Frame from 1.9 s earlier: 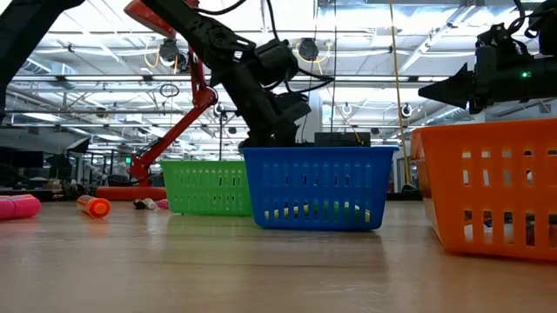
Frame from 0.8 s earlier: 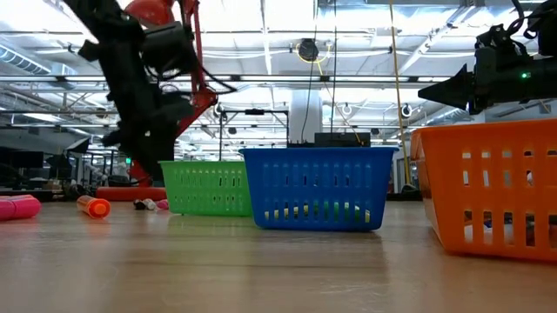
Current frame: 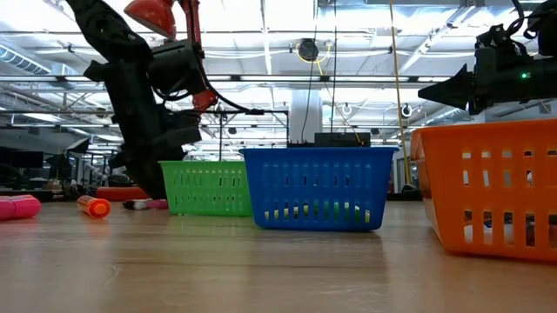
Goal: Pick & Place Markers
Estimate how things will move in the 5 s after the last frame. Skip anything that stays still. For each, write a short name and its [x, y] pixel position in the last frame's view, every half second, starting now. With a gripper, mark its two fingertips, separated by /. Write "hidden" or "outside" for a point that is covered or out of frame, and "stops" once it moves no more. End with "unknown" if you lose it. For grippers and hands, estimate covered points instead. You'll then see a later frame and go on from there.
white marker with pink cap: [158, 204] [155, 203] [162, 186] [207, 144] [273, 91] [295, 116] [305, 152] hidden hidden hidden hidden
marker with black cap: [138, 204] [127, 203] [101, 203] [96, 203] stops
white marker with yellow cap: [147, 204] [139, 204] [131, 203] stops
robot's left gripper: [167, 206]/[178, 204] [158, 209]/[164, 208] [178, 192]/[181, 192] [204, 150]/[206, 150] [284, 85]/[285, 83] [300, 102]/[302, 101] [301, 152]/[303, 151] [296, 153]/[303, 149] [186, 140]/[191, 139] [99, 187]/[104, 189] [86, 195]/[90, 197]

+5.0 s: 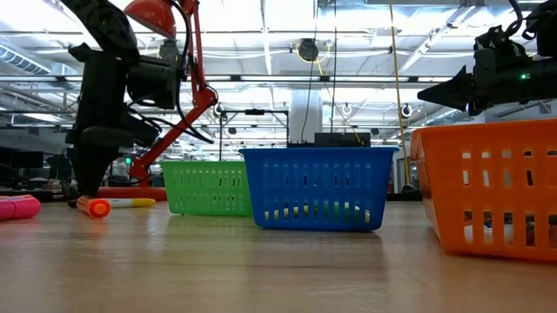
marker with black cap: [96, 203] [100, 203] [100, 203] [104, 201] [125, 193] [180, 153] [266, 76] hidden hidden hidden hidden
robot's left gripper: [86, 195]/[90, 197] [91, 193]/[94, 194] [108, 196]/[111, 197] [99, 211]/[102, 212] [111, 204]/[112, 205] [183, 156]/[184, 156] [276, 67]/[277, 65] [294, 126]/[295, 125] [298, 135]/[300, 133] [287, 142]/[293, 135] [170, 144]/[176, 140]

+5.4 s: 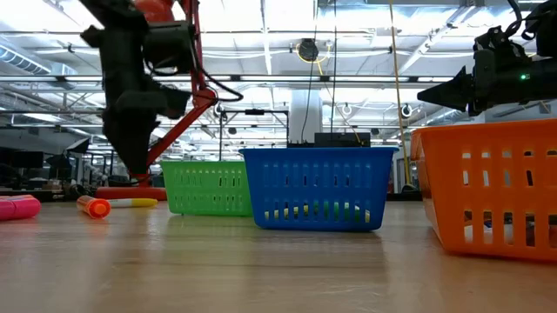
white marker with yellow cap: [131, 203] [132, 203] [132, 203] [201, 146] [273, 71] [294, 120] hidden hidden hidden hidden hidden
robot's left gripper: [139, 175]/[144, 173] [129, 206]/[134, 206] [124, 212]/[125, 212] [190, 160]/[191, 160] [279, 56]/[280, 54] [304, 132]/[306, 130] [301, 147]/[304, 145] [285, 149]/[288, 147] [156, 129]/[158, 126] outside/[1, 171] outside

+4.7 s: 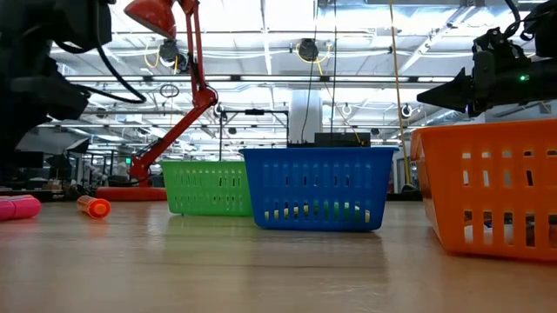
bright orange highlighter: [93, 206] [93, 206] [93, 206] [98, 206] [126, 206] [157, 205] stops
pink highlighter: [10, 207] [10, 207] [16, 209] [28, 212] [48, 215] [83, 219] [146, 223] [209, 226] [221, 227] stops
blue highlighter with white end: hidden hidden hidden [10, 208] [28, 211] [60, 215] [121, 219] [183, 223] [195, 223] stops
purple highlighter: hidden hidden hidden hidden hidden hidden hidden [39, 209] [54, 205] [73, 201] [143, 164]
pale orange highlighter: hidden hidden hidden hidden [102, 205] [135, 205] [138, 206] stops
robot's left gripper: outside outside outside outside outside/[7, 198] [63, 192]/[76, 188] [81, 206]/[94, 202] [32, 223]/[46, 221] [27, 218]/[37, 220] [79, 205]/[86, 208] [164, 129]/[170, 128]

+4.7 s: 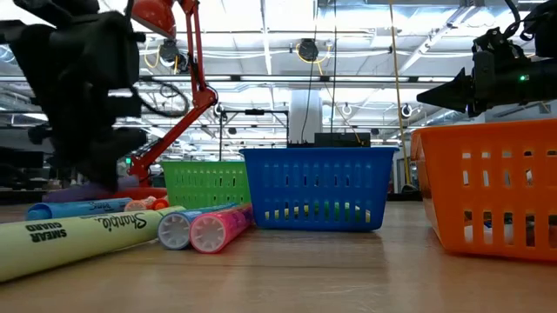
bright orange highlighter: [160, 205] [160, 205] [160, 205] [160, 205] [160, 205] [160, 205] [159, 205] [158, 205] [153, 205] [141, 205] [139, 205]
purple highlighter: [92, 191] [177, 146] [244, 117] [244, 144] hidden hidden hidden hidden hidden hidden hidden
blue Sharpie highlighter: [79, 210] [79, 210] [79, 210] [79, 210] [79, 210] [79, 210] [78, 210] [77, 210] [71, 210] [52, 211] [45, 211]
pale orange highlighter: [140, 206] [140, 206] [140, 206] [140, 206] [140, 206] [140, 206] [139, 206] [137, 206] [132, 206] [118, 206] [117, 206]
robot's left gripper: [106, 189]/[114, 191] [209, 84]/[215, 81] [260, 114]/[265, 110] [251, 144]/[256, 138] [223, 165]/[240, 151] [133, 153]/[158, 144] [146, 175]/[171, 171] [155, 206]/[180, 203] [116, 215]/[144, 217] [114, 217]/[131, 218] [124, 202]/[133, 205]

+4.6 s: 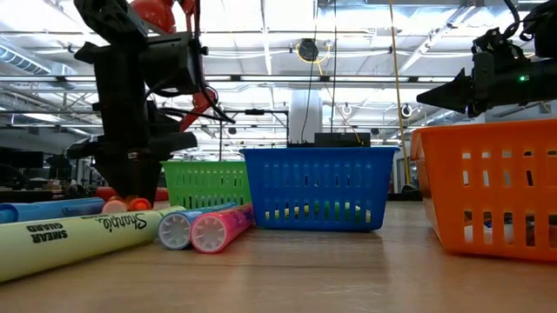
bright orange highlighter: [138, 205] [139, 205] [139, 205] [140, 204] [137, 204] [153, 204] stops
blue Sharpie highlighter: [48, 211] [44, 211] [41, 211] [44, 211] [47, 210] [47, 209] [117, 185] [187, 161] [232, 146] [240, 145] [240, 148]
pale orange highlighter: [115, 206] [117, 206] [119, 206] [122, 206] [117, 206] [136, 206] [128, 206] [120, 205] [116, 205] [116, 205] [128, 205]
robot's left gripper: [116, 216]/[131, 218] [126, 192]/[137, 193] [5, 172]/[26, 167] [41, 196]/[64, 191] [40, 228]/[60, 227] [35, 221]/[42, 221] [184, 61]/[187, 56] [232, 110]/[235, 107] [246, 150]/[251, 146] [251, 145]/[256, 140] [245, 151]/[254, 142]

